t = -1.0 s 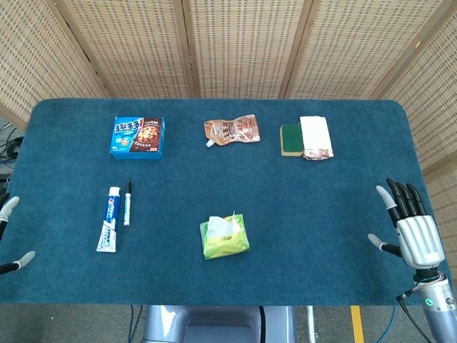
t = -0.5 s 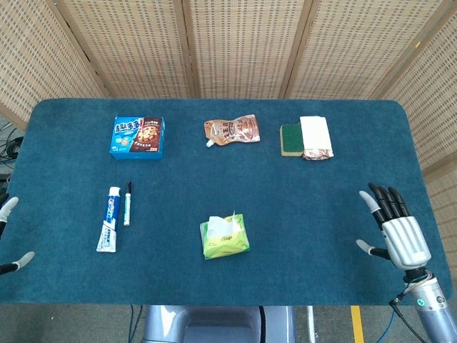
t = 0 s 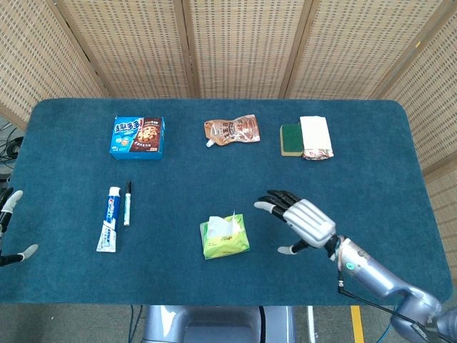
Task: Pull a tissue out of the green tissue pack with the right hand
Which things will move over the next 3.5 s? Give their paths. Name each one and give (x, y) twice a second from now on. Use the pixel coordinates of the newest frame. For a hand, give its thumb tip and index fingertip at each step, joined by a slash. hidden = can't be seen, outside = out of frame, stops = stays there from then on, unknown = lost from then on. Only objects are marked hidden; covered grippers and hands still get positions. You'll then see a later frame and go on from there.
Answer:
white tissue: (223, 226) (223, 226) (223, 225) (224, 215) (239, 184) (260, 163) (264, 174) (262, 172)
right robot hand: (278, 249)/(255, 204) (231, 239)/(215, 212) (226, 230)/(216, 210) (229, 210)/(224, 198) (246, 166)/(244, 154) (272, 149)/(270, 139) (287, 174)/(281, 149) (303, 181)/(295, 133)

